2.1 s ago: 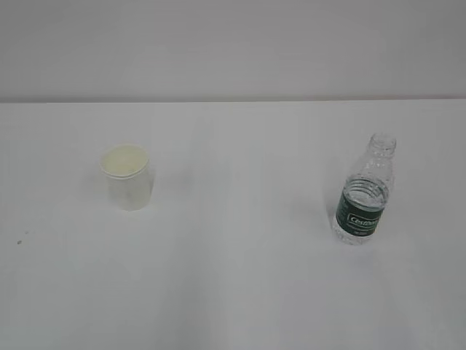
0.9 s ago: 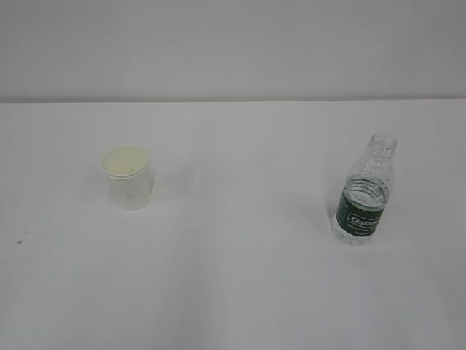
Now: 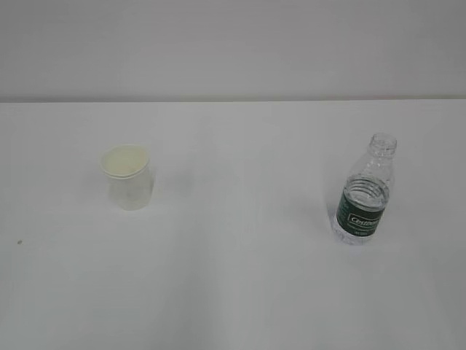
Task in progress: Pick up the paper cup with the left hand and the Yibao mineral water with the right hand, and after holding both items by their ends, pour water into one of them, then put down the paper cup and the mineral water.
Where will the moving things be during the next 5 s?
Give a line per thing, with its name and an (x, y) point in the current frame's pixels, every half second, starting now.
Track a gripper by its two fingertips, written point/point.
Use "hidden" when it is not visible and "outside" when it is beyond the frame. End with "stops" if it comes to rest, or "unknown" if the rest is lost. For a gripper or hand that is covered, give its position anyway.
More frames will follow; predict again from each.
robot's left gripper: outside outside outside outside outside outside outside outside outside/(18, 184) (4, 202)/(43, 204) outside/(26, 218)
robot's right gripper: outside outside outside outside outside outside outside outside (458, 209)/outside (447, 226)/outside (422, 235)/(464, 223)

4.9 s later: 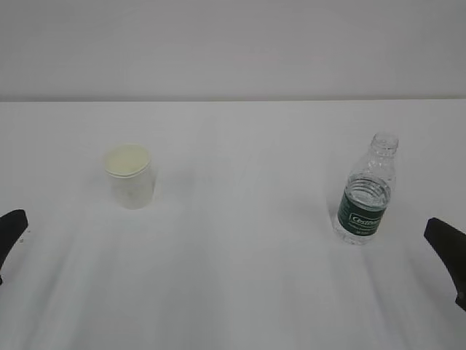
robot's left gripper: outside/(21, 216) outside/(21, 216) outside/(21, 215) outside/(17, 214) outside/(27, 220) outside/(30, 222) stops
robot's right gripper: (430, 231)/outside (412, 241)/(453, 229) (412, 244)/(457, 236) (407, 248)/(447, 242) (388, 255)/(432, 244) (390, 258)/(435, 245) (379, 255)/(422, 242) (364, 249)/(405, 237) (351, 236)/(390, 225) (343, 228)/(381, 217) (336, 207)/(373, 197)

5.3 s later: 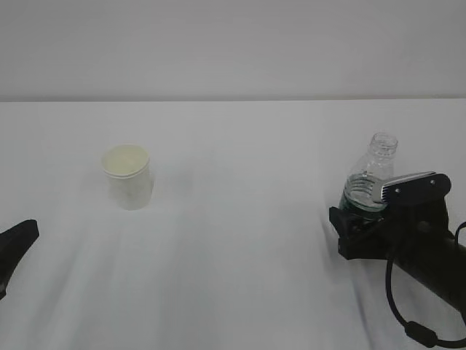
clear water bottle with green label: (366, 191) (366, 191) (366, 191) (363, 188) (363, 187) (365, 179) (368, 170) (371, 160) (376, 150) (381, 137) (388, 121)
robot's right gripper: (334, 216)/(371, 206) (329, 211)/(365, 201) (327, 208)/(361, 199) (329, 208)/(362, 199) (331, 207)/(359, 200) (332, 209)/(360, 201) (334, 195)/(362, 187) (333, 182)/(362, 173) (337, 181)/(367, 171) (336, 160)/(367, 147) (337, 147)/(369, 131)

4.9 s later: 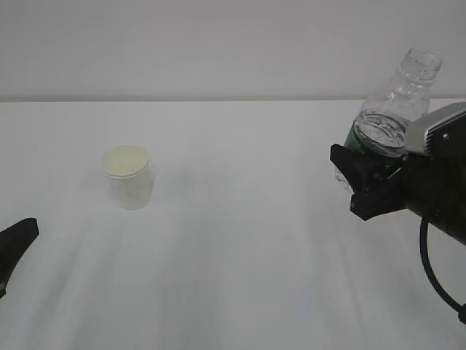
clear water bottle with green label: (386, 124) (397, 113) (410, 101) (412, 97) (406, 104) (396, 115) (387, 125) (385, 127) (385, 127) (385, 130) (385, 133)
robot's left gripper: outside/(31, 223) outside/(30, 223) outside/(30, 223) outside/(30, 223) outside/(30, 223) outside/(30, 223) outside/(30, 223) (4, 213)/(45, 221) (50, 213)/(86, 224) (71, 222)/(104, 232) (86, 205)/(118, 214)
robot's right gripper: (337, 150)/(368, 135) (345, 145)/(377, 127) (357, 136)/(391, 116) (350, 141)/(383, 119) (343, 149)/(374, 124) (331, 166)/(358, 138) (329, 167)/(356, 138) (329, 166)/(356, 138) (329, 166)/(356, 138) (330, 170)/(356, 142) (331, 173)/(357, 145)

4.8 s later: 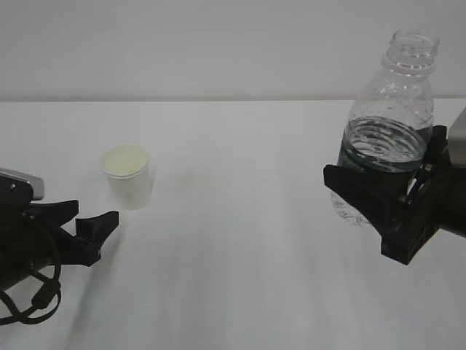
robot's left gripper: (81, 209)/(114, 217) (93, 195)/(125, 203) (99, 175)/(131, 182) (103, 188)/(133, 195) (108, 183)/(138, 191) (113, 190)/(142, 197) (115, 182)/(144, 188) (117, 186)/(146, 192) (117, 184)/(148, 191) (117, 179)/(148, 185) (122, 168)/(152, 174)

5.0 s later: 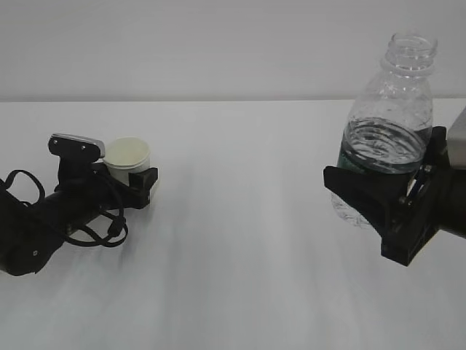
white paper cup: (130, 169) (131, 168) (133, 167) (137, 167) (150, 171) (163, 175) (172, 179) (175, 183) (196, 193) (221, 204) (247, 216)
clear water bottle with green label: (385, 134) (385, 134) (385, 134) (385, 134) (384, 136) (383, 137) (381, 141) (375, 150) (371, 137) (367, 119) (363, 101)
robot's left gripper: (122, 168)/(152, 173) (125, 168)/(152, 174) (128, 173)/(153, 180) (134, 163)/(158, 173) (153, 173)/(174, 186) (174, 173)/(191, 190) (184, 173)/(196, 194) (189, 172)/(197, 197) (219, 219)/(225, 254) (252, 232)/(257, 274) (258, 211)/(265, 250)
robot's right gripper: (331, 174)/(357, 145) (331, 174)/(357, 145) (331, 174)/(357, 145) (331, 174)/(357, 145) (331, 174)/(357, 145) (331, 174)/(357, 146) (328, 180)/(354, 152) (323, 193)/(347, 163) (320, 203)/(343, 171) (321, 190)/(343, 157) (316, 151)/(338, 117)

